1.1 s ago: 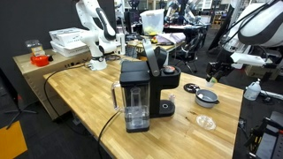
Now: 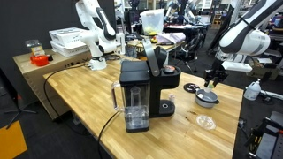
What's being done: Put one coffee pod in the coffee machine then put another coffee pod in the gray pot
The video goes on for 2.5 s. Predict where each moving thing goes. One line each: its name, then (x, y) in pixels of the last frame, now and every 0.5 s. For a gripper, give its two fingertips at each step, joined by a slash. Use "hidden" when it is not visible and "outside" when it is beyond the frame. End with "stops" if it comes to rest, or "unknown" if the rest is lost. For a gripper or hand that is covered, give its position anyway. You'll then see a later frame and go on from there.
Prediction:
white coffee pod with green lid: (209, 88) (208, 90) (209, 93) (209, 96) stops
gripper: (213, 87)/(206, 86) (212, 88)/(205, 88) (214, 91)/(207, 91) (214, 95)/(207, 94) (217, 94)/(206, 93) (214, 89)/(201, 88)

